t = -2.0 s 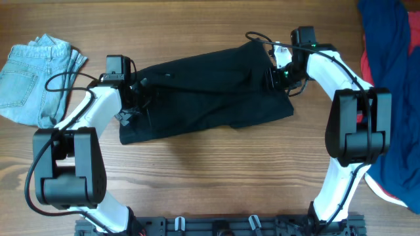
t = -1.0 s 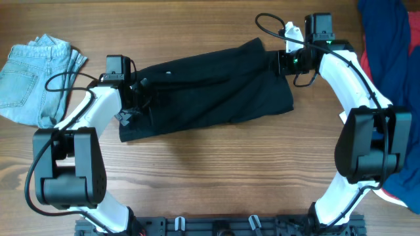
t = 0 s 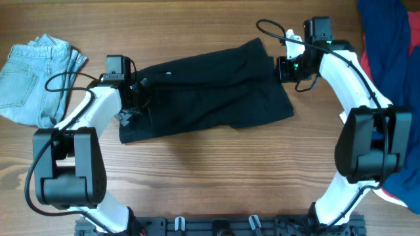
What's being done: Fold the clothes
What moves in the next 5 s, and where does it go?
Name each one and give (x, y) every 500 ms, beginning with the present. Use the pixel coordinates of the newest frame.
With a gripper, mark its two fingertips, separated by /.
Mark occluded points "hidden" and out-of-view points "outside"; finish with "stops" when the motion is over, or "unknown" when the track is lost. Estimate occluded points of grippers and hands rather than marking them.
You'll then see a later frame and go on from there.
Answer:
robot's left gripper: (132, 114)/(154, 95) (132, 114)/(154, 95) (123, 107)/(145, 86) (135, 86)/(156, 71) (133, 90)/(154, 73) (131, 93)/(152, 75) (131, 93)/(152, 75) (131, 93)/(152, 75) (123, 92)/(144, 73) (105, 108)/(128, 87) (103, 116)/(126, 99)
robot's right gripper: (274, 76)/(275, 76) (265, 46)/(269, 46) (270, 58)/(275, 58) (258, 64)/(261, 64) (246, 60)/(254, 59) (270, 43)/(286, 47) (252, 65)/(253, 65) (242, 53)/(253, 54) (282, 54)/(295, 59) (264, 81)/(274, 83) (262, 92)/(274, 93)

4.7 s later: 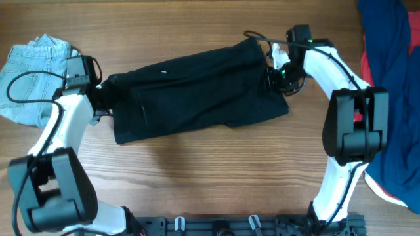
black shorts: (200, 92) (201, 92) (202, 92) (185, 89) (169, 86) (179, 86) (190, 85) (192, 84) (191, 84) (195, 89) (207, 105)
robot's left gripper: (102, 111)/(125, 92) (117, 112)/(137, 96) (134, 108)/(136, 107) (93, 116)/(94, 116) (120, 67)/(120, 67) (172, 62)/(173, 61) (186, 64)/(190, 63) (180, 48)/(186, 46) (146, 25)/(164, 19) (152, 65)/(168, 58) (153, 124)/(167, 117)
robot's right gripper: (259, 90)/(270, 90) (262, 92)/(274, 93) (263, 92)/(274, 93) (263, 90)/(274, 91) (245, 85)/(254, 83) (236, 89)/(244, 87) (234, 91)/(242, 89) (240, 92)/(249, 91) (211, 82)/(218, 78) (206, 97)/(212, 94) (228, 88)/(239, 84)

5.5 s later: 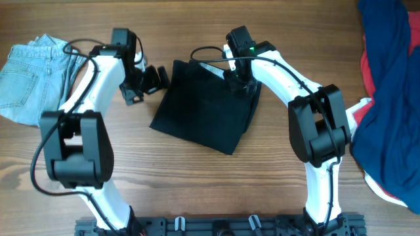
black shorts: (207, 105) (208, 105) (215, 107) (118, 90) (61, 73) (36, 58) (35, 66) (28, 79) stops
robot's left gripper: (146, 96)/(172, 84) (171, 86)/(194, 80) (198, 92)/(199, 92) (98, 70)/(98, 70) (23, 55)/(24, 54) (12, 43)/(13, 43) outside/(9, 51) outside/(18, 64) (104, 36)/(136, 35) (129, 113)/(158, 104) (123, 114)/(157, 113)
robot's right gripper: (230, 87)/(242, 83) (230, 87)/(243, 82) (232, 86)/(244, 81) (254, 41)/(273, 37) (256, 43)/(275, 39) (256, 47)/(276, 43) (257, 49)/(276, 45) (253, 50)/(280, 45) (246, 51)/(278, 53) (258, 72)/(290, 78) (270, 93)/(309, 92)

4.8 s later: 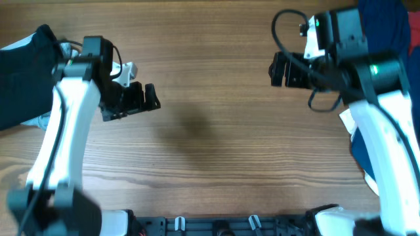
robot's left gripper: (129, 113)/(160, 106) (115, 135)/(151, 137) (115, 134)/(151, 136) (115, 134)/(151, 136) (115, 134)/(151, 136) (115, 134)/(151, 136) (115, 134)/(151, 136) (115, 134)/(151, 136) (107, 152)/(145, 154) (112, 120)/(148, 126) (117, 123)/(152, 128)
robot's right gripper: (270, 72)/(308, 74) (283, 125)/(321, 123) (279, 124)/(316, 122) (298, 133)/(336, 129) (300, 124)/(335, 121) (284, 129)/(318, 120) (288, 126)/(322, 121) stops

